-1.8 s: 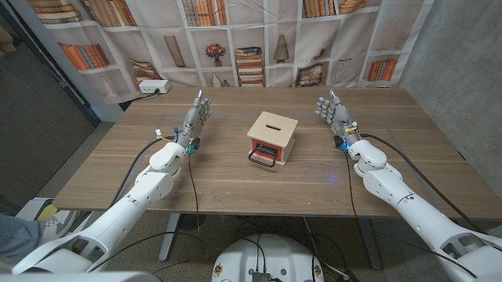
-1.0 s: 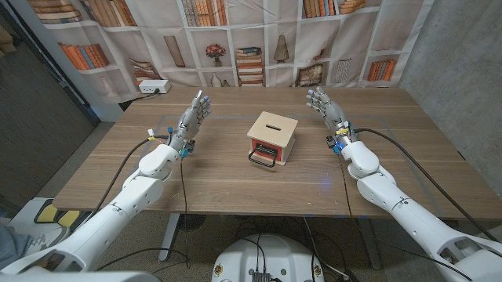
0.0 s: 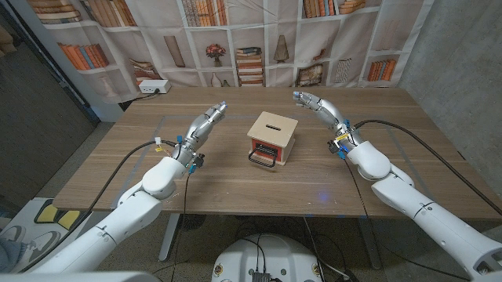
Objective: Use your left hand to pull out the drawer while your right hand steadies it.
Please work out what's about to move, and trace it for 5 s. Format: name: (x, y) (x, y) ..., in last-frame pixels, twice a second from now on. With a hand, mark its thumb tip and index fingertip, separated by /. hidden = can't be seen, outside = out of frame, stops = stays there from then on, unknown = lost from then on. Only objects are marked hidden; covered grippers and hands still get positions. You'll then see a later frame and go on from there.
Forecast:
left robot hand: (224, 102)/(227, 105) (233, 115)/(233, 112) (241, 129)/(239, 118) (249, 138)/(244, 122) (252, 140)/(247, 122) (253, 138)/(248, 120) (253, 139)/(249, 120) (252, 146)/(250, 128) (246, 156)/(253, 139) (252, 162)/(258, 146) (257, 168)/(262, 154)
right robot hand: (296, 96)/(294, 93) (288, 104)/(286, 97) (280, 111)/(278, 100) (270, 119)/(269, 104) (266, 126)/(269, 109) (265, 132)/(265, 117) (264, 134)/(265, 120) stops

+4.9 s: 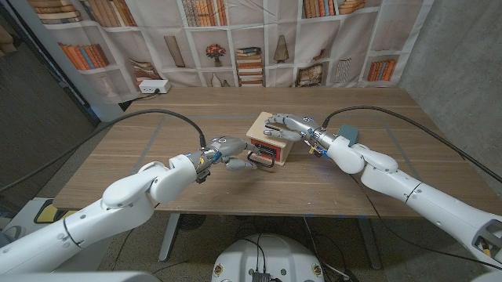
wooden drawer with red front: (270, 144) (270, 144) (270, 144) (270, 144) (270, 144) (269, 145) (266, 147) (262, 150) (259, 153) stops
left robot hand: (256, 168)/(261, 153) (258, 169)/(263, 157) (260, 171)/(267, 160) (262, 173)/(270, 162) (262, 174)/(271, 164) (262, 175)/(269, 166) (257, 178)/(265, 168) (253, 182)/(261, 172) (249, 185)/(259, 175) (246, 188)/(255, 174) (242, 190)/(250, 174)

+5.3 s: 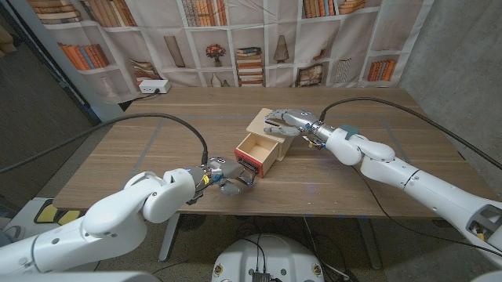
wooden drawer with red front: (256, 154) (257, 154) (257, 154) (254, 156) (251, 158) (253, 160) (251, 162) (248, 160) stops
left robot hand: (240, 191)/(248, 173) (241, 191)/(250, 173) (243, 191)/(252, 174) (243, 195)/(251, 177) (244, 198)/(250, 180) (242, 199)/(250, 180) (238, 196)/(245, 177) (236, 196)/(242, 176) (236, 194)/(243, 176) (235, 197)/(243, 177) (233, 201)/(244, 178)

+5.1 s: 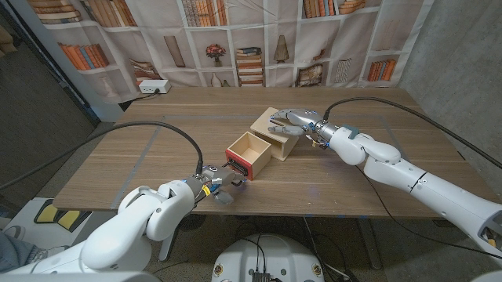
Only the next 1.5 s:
left robot hand: (232, 201)/(244, 179) (232, 188)/(242, 167) (233, 175)/(241, 156) (233, 167)/(240, 149)

